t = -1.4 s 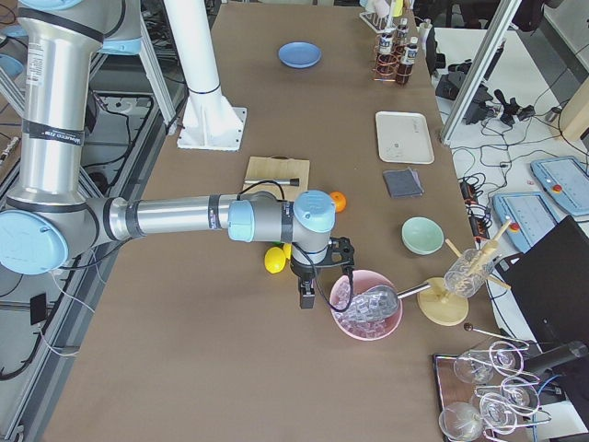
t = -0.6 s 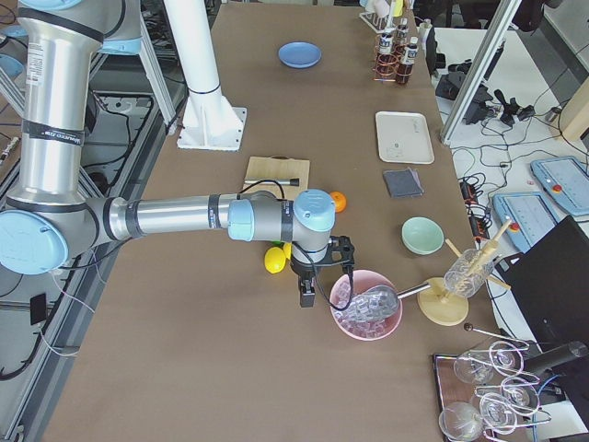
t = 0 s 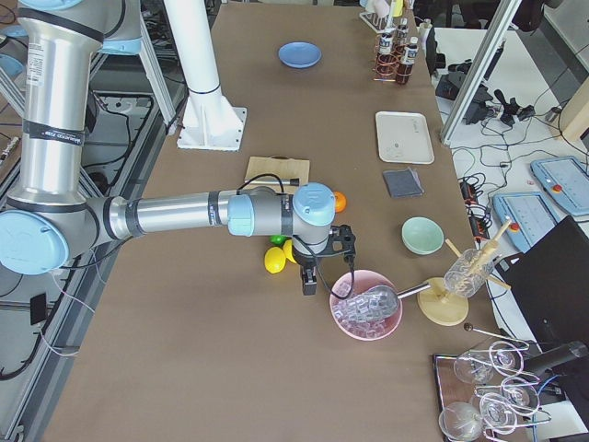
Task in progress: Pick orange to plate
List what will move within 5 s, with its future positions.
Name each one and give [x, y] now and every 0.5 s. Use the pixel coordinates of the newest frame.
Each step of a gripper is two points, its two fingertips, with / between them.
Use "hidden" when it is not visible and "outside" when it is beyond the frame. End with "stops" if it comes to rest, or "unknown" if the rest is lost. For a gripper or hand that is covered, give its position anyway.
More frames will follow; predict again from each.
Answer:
blue plate: [299, 54] [299, 54] [299, 54] [299, 54] [299, 54] [299, 54] [299, 53] [301, 52] [324, 68] [330, 88] [327, 111]
robot's left gripper: outside outside [333, 1]/[327, 5] [319, 27]/[314, 32] [310, 43]/[306, 47] [308, 47]/[305, 50] [303, 51]/[302, 51] [303, 49]/[303, 49] [324, 60]/[324, 60] [329, 93]/[330, 94] [320, 119]/[320, 120]
robot's right gripper: [303, 261]/[306, 291] [309, 254]/[315, 284] [311, 254]/[319, 284] [313, 253]/[318, 284] stops

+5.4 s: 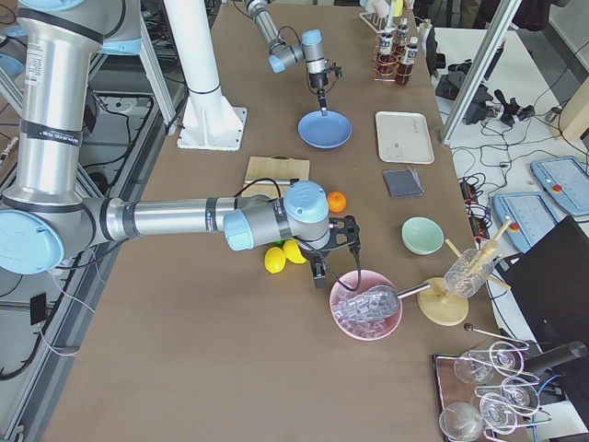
orange: [336, 202] [336, 202] [336, 202] [336, 202] [336, 202] [336, 202] [336, 202] [336, 202] [338, 191] [340, 177] [339, 159]
robot's left gripper: [322, 120]/[322, 120] [328, 112]/[329, 114] [348, 65]/[349, 68] [354, 20]/[352, 24] outside outside outside outside stops
robot's right gripper: [316, 251]/[321, 281] [323, 245]/[328, 276] [344, 218]/[346, 246] [352, 191]/[353, 214] [349, 186]/[351, 206] [342, 188]/[344, 207] [337, 188]/[338, 207] [337, 193]/[338, 212] [336, 194]/[337, 212] [338, 187]/[339, 202] [342, 147]/[339, 161]

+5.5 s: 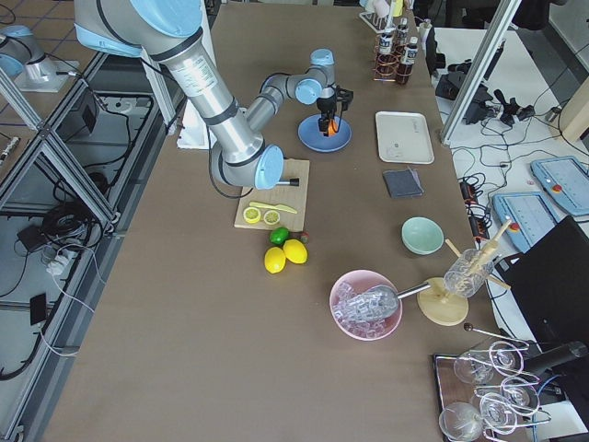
robot's right gripper: [333, 126]/[327, 137] [329, 122]/[324, 133] [330, 125]/[324, 136] [340, 121]/[334, 134] [357, 139]/[354, 155] [355, 188]/[358, 208] [340, 248]/[346, 275] [313, 284]/[316, 315] [309, 289]/[311, 320] stops

